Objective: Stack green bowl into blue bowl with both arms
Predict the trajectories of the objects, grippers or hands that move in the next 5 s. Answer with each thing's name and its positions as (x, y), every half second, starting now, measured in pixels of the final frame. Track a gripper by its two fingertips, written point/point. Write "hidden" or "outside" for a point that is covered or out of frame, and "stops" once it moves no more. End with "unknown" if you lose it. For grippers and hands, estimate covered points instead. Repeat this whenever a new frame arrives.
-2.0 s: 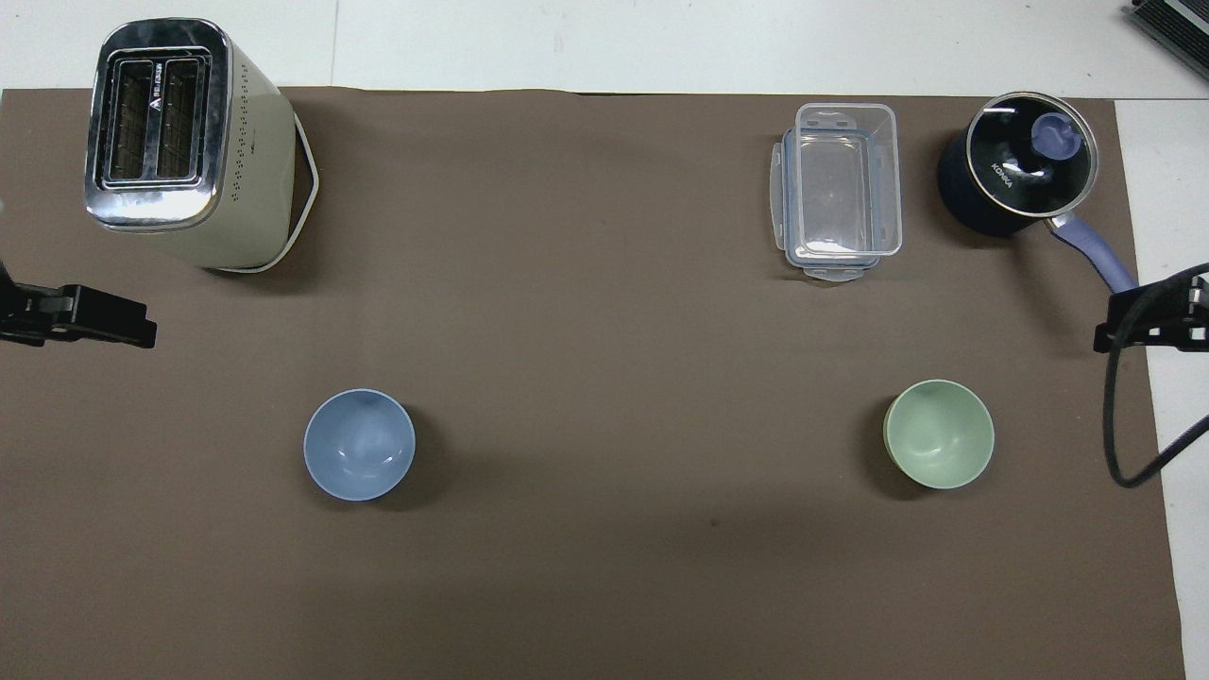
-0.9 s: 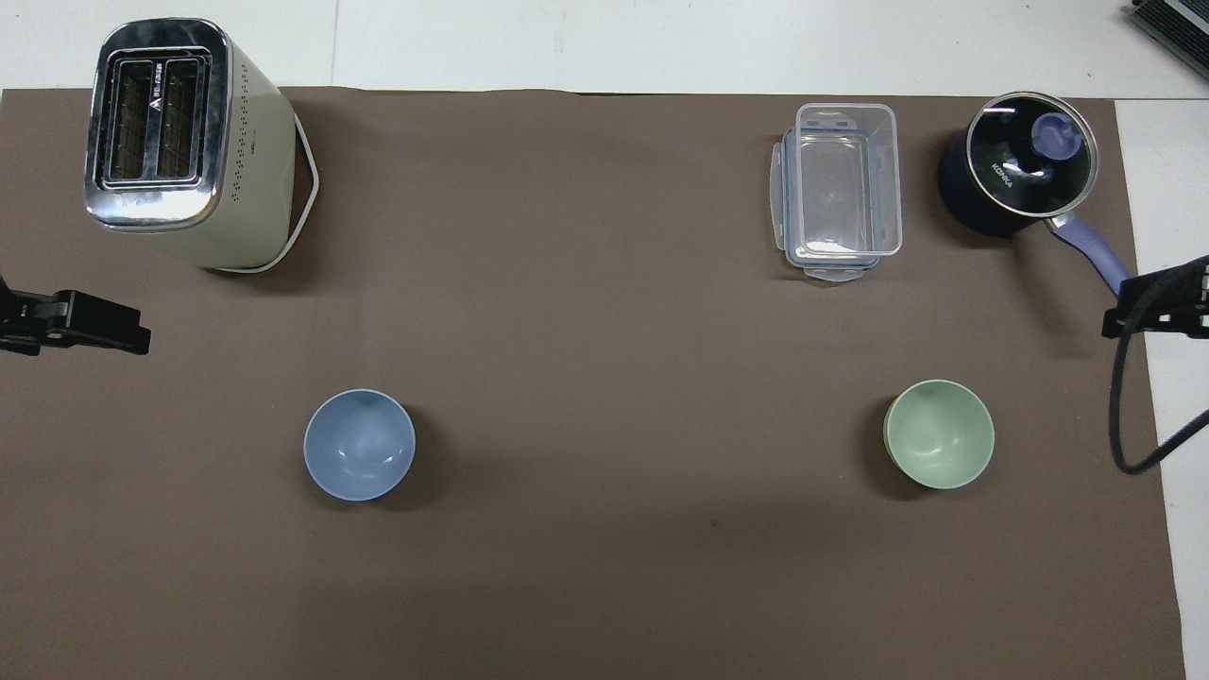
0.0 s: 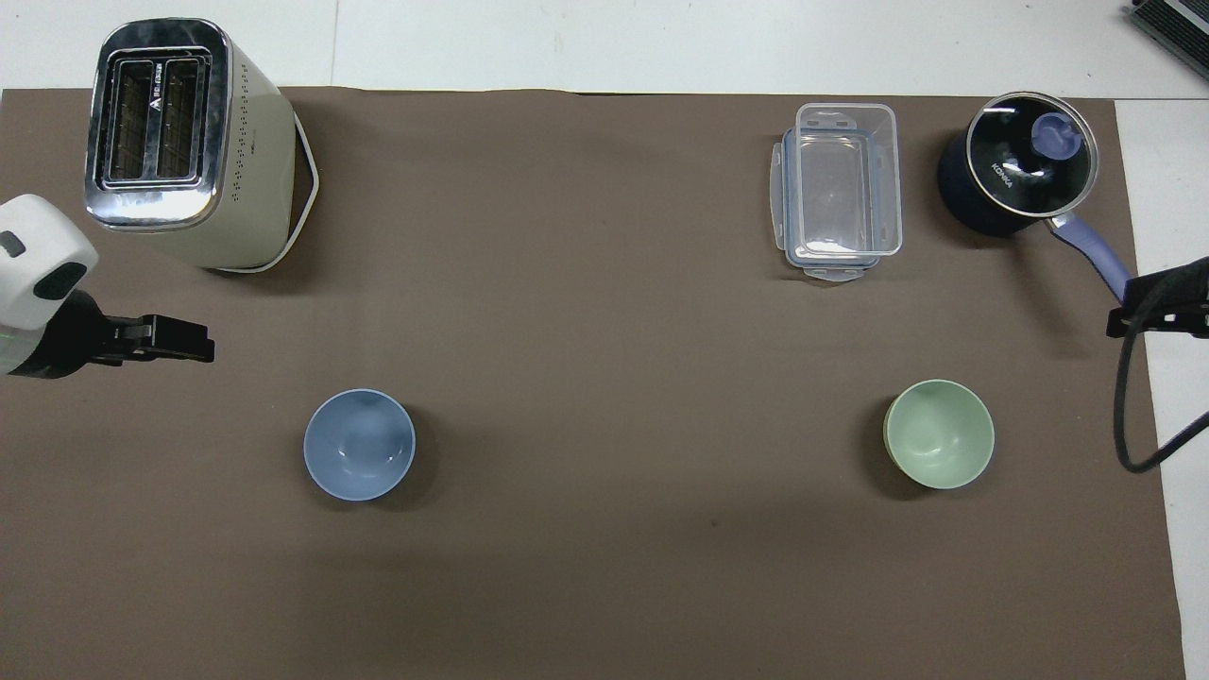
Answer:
blue bowl: (359, 444) (359, 444) (359, 444) (362, 448) (379, 447) (412, 429) (508, 439) (583, 467) (597, 476) (587, 468) (587, 468)
robot's left gripper: (202, 348)/(116, 353) (271, 378)/(200, 377) (322, 435)/(267, 423) (350, 444)/(314, 436) (334, 435)/(331, 435) (352, 414)/(349, 414) (473, 428)/(470, 428) (554, 466)/(550, 466) (560, 439)/(517, 441) (436, 357)/(367, 361) (245, 325)/(158, 325)
robot's right gripper: outside/(1118, 325) outside/(1118, 325) outside/(1117, 325) outside/(1117, 325) outside/(1117, 325) outside/(1117, 325) outside/(1117, 325) outside/(1117, 325) outside/(1114, 325) outside/(1108, 325) (1166, 377)/(1069, 351)

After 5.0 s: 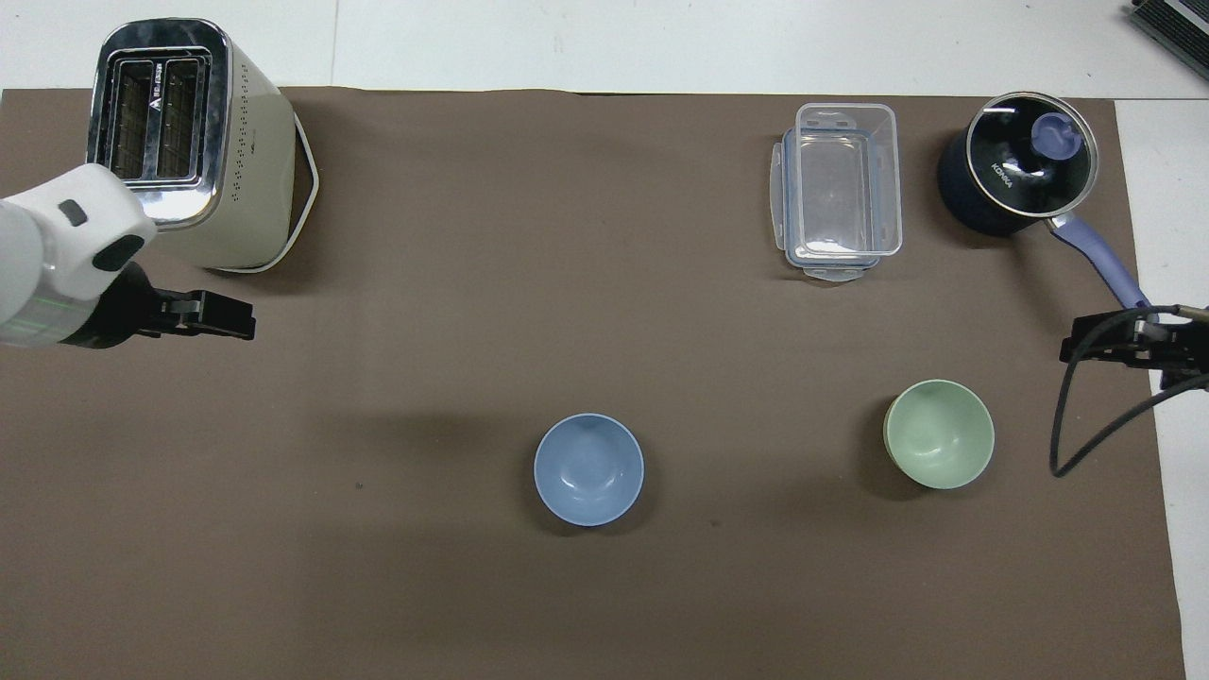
green bowl: (939, 434) (939, 434) (939, 434) (939, 434) (939, 434) (938, 434) (930, 431) (883, 439) (780, 454) (676, 472) (632, 492)
robot's left gripper: (248, 325)/(162, 325) (137, 325)/(30, 326) stops
robot's right gripper: (1168, 376)/(1071, 350) (1116, 406)/(1032, 384) (1059, 442)/(985, 422) (1034, 443)/(965, 423) (1024, 447)/(955, 429) (1004, 447)/(959, 436) (983, 442)/(980, 441) (956, 447)/(952, 446) (828, 464)/(824, 463) (734, 475)/(730, 475) (689, 492)/(685, 492)

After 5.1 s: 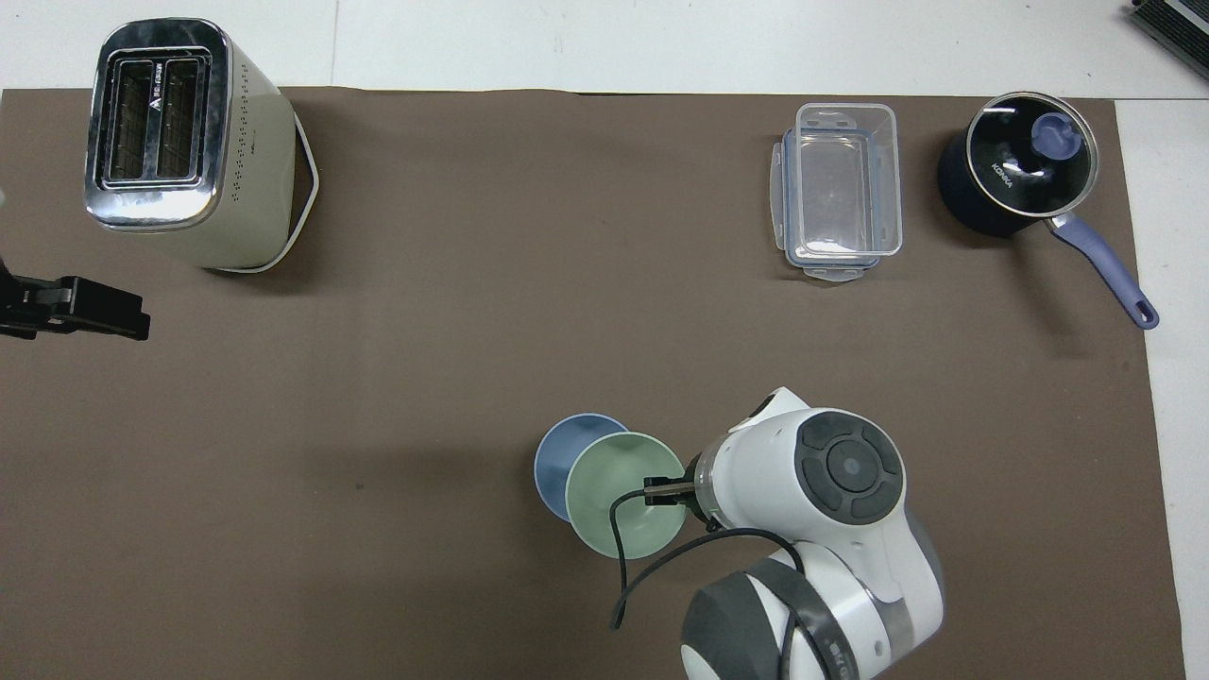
green bowl: (627, 495) (599, 499) (592, 491) (588, 485) (584, 476) stops
robot's right gripper: (684, 493)/(680, 493) (657, 497)/(653, 497) (648, 488)/(644, 488) (647, 487)/(643, 487) (643, 477)/(639, 477) (644, 475)/(635, 475) (663, 459)/(601, 457) (782, 424)/(703, 412) (1027, 357)/(937, 334) (1200, 300)/(1088, 275) outside/(1117, 290)

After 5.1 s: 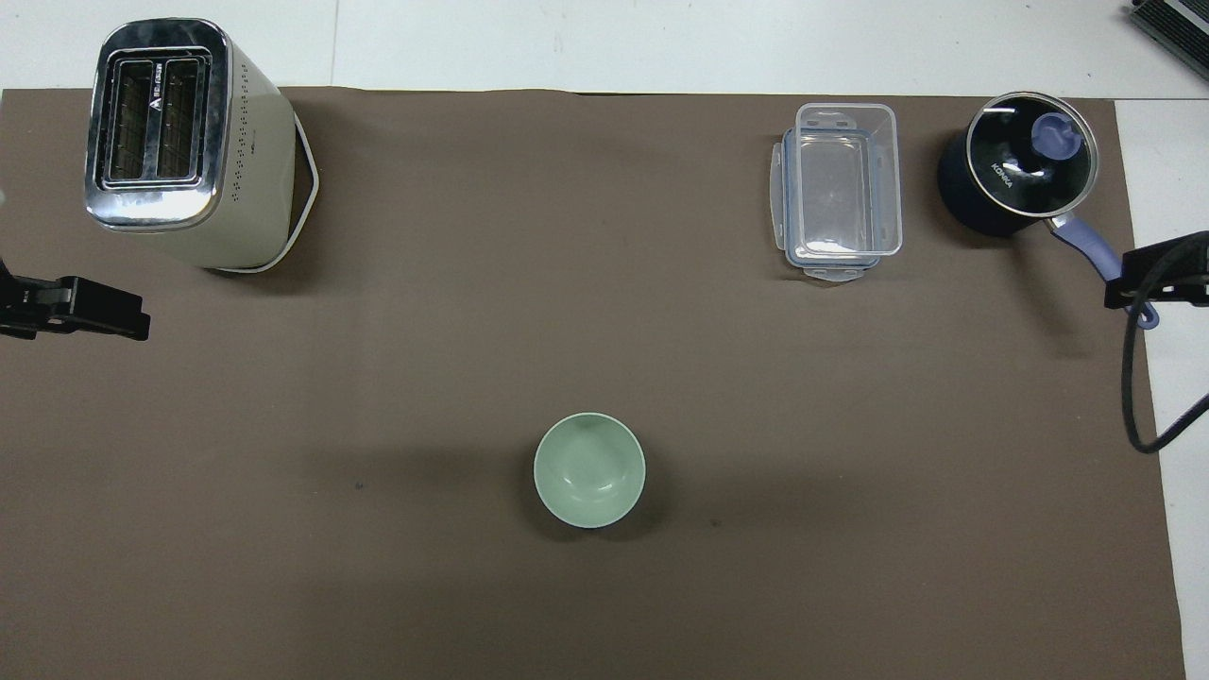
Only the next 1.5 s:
robot's right gripper: outside/(1114, 296) outside/(1096, 313) stops

